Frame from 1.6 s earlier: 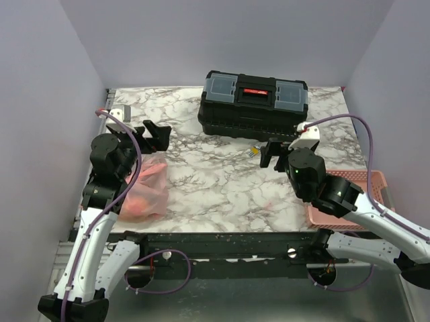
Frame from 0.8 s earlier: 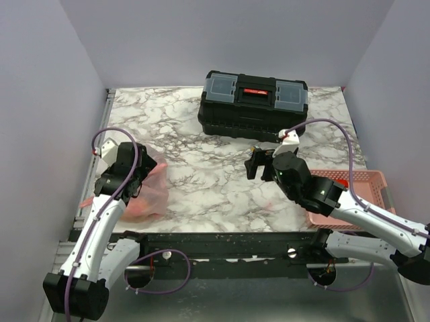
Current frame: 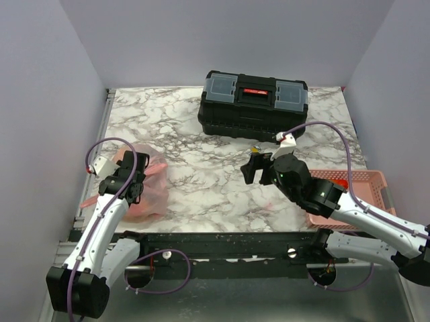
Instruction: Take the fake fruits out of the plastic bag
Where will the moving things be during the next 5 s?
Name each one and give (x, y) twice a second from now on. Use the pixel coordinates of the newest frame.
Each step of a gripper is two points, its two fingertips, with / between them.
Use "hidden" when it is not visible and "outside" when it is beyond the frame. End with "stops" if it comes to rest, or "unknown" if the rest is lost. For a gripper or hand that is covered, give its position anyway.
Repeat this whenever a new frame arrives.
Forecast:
pink plastic bag: (140, 184) (148, 179) (174, 176) (213, 182) (227, 187) (227, 188) (228, 188) (231, 189) (236, 191) stops
robot's left gripper: (125, 192)/(133, 179) (135, 180)/(136, 180) (175, 169)/(175, 169) (225, 183)/(225, 183) (226, 189)/(226, 189) (226, 190)/(226, 190) (226, 190)/(226, 190) (216, 190)/(216, 190) (212, 183)/(222, 186) (221, 172)/(234, 178) (220, 175)/(220, 175)
robot's right gripper: (242, 167)/(265, 164) (239, 169)/(262, 165) (236, 172)/(259, 168) (236, 172)/(259, 169) (235, 170)/(257, 167) (219, 173)/(237, 172) (224, 174)/(228, 174) (247, 162)/(247, 162) (251, 163)/(251, 163) (251, 163)/(251, 163) (257, 162)/(257, 162)

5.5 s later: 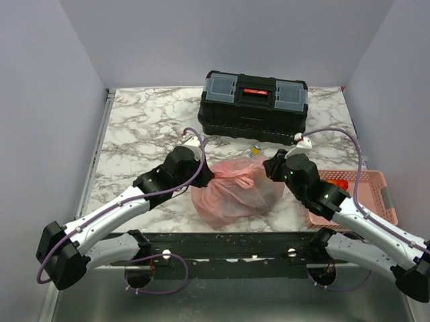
robot's left gripper: (213, 175)/(213, 175) (218, 174)/(218, 174) (220, 175)/(220, 175) (218, 173)/(218, 173) (210, 167)/(210, 167) (208, 167)/(211, 168) (217, 156)/(229, 166) (230, 163)/(244, 180) (232, 162)/(234, 163) (227, 158)/(227, 158) (227, 154)/(228, 154)
robot's right gripper: (264, 162)/(269, 162) (239, 164)/(256, 154) (226, 178)/(237, 164) (233, 172)/(241, 164) (245, 163)/(245, 163) (259, 159)/(259, 159) (259, 158)/(259, 158) (260, 158)/(260, 158) (261, 158)/(261, 158) (244, 153)/(261, 148) (226, 169)/(244, 156)

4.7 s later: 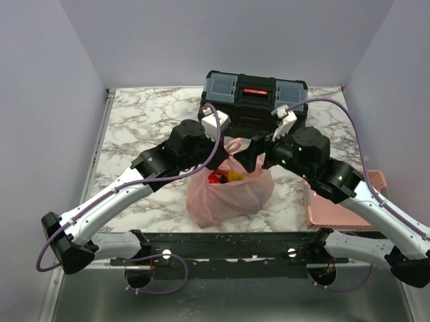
pink plastic bag: (228, 187) (228, 188) (227, 182) (220, 159) (225, 157) (231, 167) (231, 168) stops
round orange fake peach: hidden hidden hidden hidden (200, 169) (201, 174) (204, 177) (206, 176) (209, 176) stops
oblong orange-red fake mango: (214, 180) (214, 179) (215, 172) (224, 151) (232, 154) (232, 165) (232, 166) hidden hidden hidden hidden
robot's left gripper: (228, 155)/(228, 155) (226, 155)/(226, 155) (205, 138)/(205, 138) (186, 114)/(186, 114) (197, 125)/(197, 125) (199, 165)/(199, 165) (199, 170)/(200, 170) (199, 174)/(199, 174) (196, 174)/(196, 174) (192, 176)/(202, 172) (196, 184)/(209, 182)
robot's right gripper: (234, 156)/(253, 145) (227, 169)/(245, 156) (245, 145)/(245, 145) (252, 111)/(252, 111) (273, 123)/(273, 123) (255, 152)/(274, 151) (240, 135)/(259, 127) (206, 177)/(214, 172) (219, 186)/(229, 182) (219, 199)/(228, 196) (209, 202)/(217, 200)

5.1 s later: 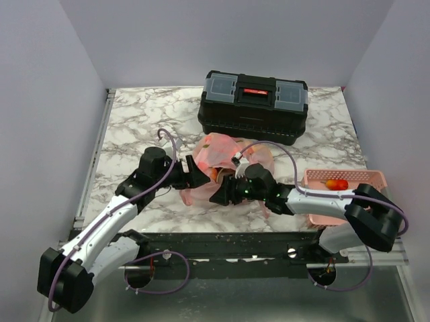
round orange fake peach: (211, 175) hidden hidden hidden hidden (199, 175) (201, 177) (203, 175) (208, 167) (221, 158) hidden
robot's left gripper: (196, 179)/(209, 178) (210, 178)/(218, 180) (196, 176)/(213, 177) (196, 180)/(199, 180) (193, 184)/(193, 184) (188, 182)/(188, 182) (190, 182)/(190, 182) stops
robot's right gripper: (210, 200)/(218, 197) (221, 182)/(226, 181) (207, 192)/(208, 192) (205, 197)/(206, 196) (201, 180)/(207, 177) (193, 174)/(201, 170) (193, 176)/(208, 170) (196, 178)/(210, 173) (197, 167)/(210, 162) (231, 149)/(246, 146) (290, 158)/(307, 166)

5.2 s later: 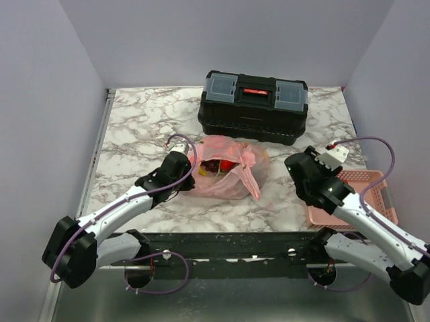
robot's left gripper: (193, 181)/(194, 181) (195, 178)/(195, 178) (198, 179)/(198, 179) (200, 181)/(200, 181) (205, 187)/(205, 187) (208, 190)/(208, 190) (211, 189)/(211, 189) (213, 190)/(213, 190) stops
robot's right gripper: (305, 158)/(321, 169) (318, 167)/(331, 180) (316, 175)/(328, 189) (314, 165)/(331, 185) (261, 149)/(280, 154) (210, 171)/(228, 165) (228, 178)/(246, 178) (231, 175)/(248, 175) (231, 168)/(244, 170) (232, 162)/(244, 165) (234, 160)/(243, 162)

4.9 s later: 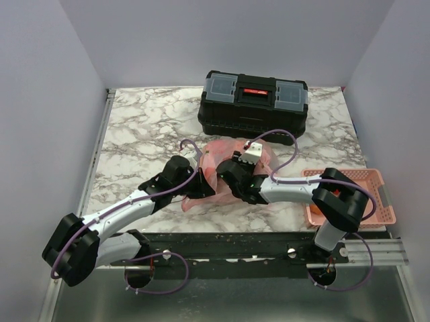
oblong orange-red fake mango: hidden (232, 160) (222, 176) (224, 172) (241, 146) (304, 147) (347, 156) hidden hidden (343, 191) (337, 188)
robot's right gripper: (235, 160)/(243, 162) (232, 164)/(241, 166) (223, 183)/(231, 182) (224, 179)/(232, 177) (239, 154)/(249, 154) (303, 153)/(311, 159) (346, 167)/(350, 176) (352, 185)/(355, 195) (349, 187)/(352, 196) (348, 172)/(355, 191) (303, 139)/(317, 153)

